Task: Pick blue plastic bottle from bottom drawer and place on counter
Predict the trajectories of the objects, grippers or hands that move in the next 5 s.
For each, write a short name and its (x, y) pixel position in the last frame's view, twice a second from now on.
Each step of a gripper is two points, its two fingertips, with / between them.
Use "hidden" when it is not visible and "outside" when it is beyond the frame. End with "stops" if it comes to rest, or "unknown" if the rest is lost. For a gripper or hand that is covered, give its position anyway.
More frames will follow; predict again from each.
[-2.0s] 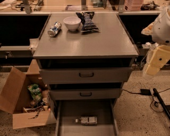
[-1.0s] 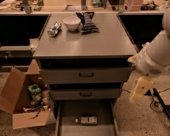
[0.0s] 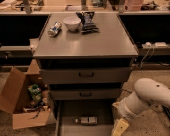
robot gripper: (113, 135)/(113, 104) (112, 135)/(111, 104) (107, 133)/(105, 104) (103, 133)/(101, 106) (98, 132)/(98, 108) (94, 131)/(94, 109) (91, 130)/(92, 109) (89, 131)/(91, 111) stops

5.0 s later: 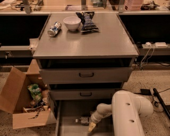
clear plastic bottle with white cap: (87, 121) (87, 121) (87, 121) (86, 120) (85, 119) (83, 118) (79, 117) (76, 117) (73, 116) (74, 113) (77, 104)
robot gripper: (89, 132)/(91, 112) (89, 130)/(90, 113) (89, 127)/(90, 115) (88, 125)/(89, 115) (88, 124)/(88, 114) (87, 123)/(87, 113) (83, 122)/(82, 111) (80, 122)/(79, 110) (78, 122)/(75, 109) (78, 119)/(76, 106) (82, 111)/(80, 97)

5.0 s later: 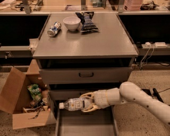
clear plastic bottle with white cap: (77, 104) (80, 96) (83, 88) (85, 75) (87, 55) (87, 45) (88, 39) (89, 40) stops
robot gripper: (82, 111)/(80, 97) (85, 103)/(83, 89) (88, 96)/(86, 81) (90, 84)/(89, 68) (91, 63)/(92, 48) (91, 53)/(92, 39) (90, 47)/(93, 34) (91, 47)/(93, 34) (92, 46)/(94, 35) (93, 49)/(96, 33) (95, 52)/(98, 31)

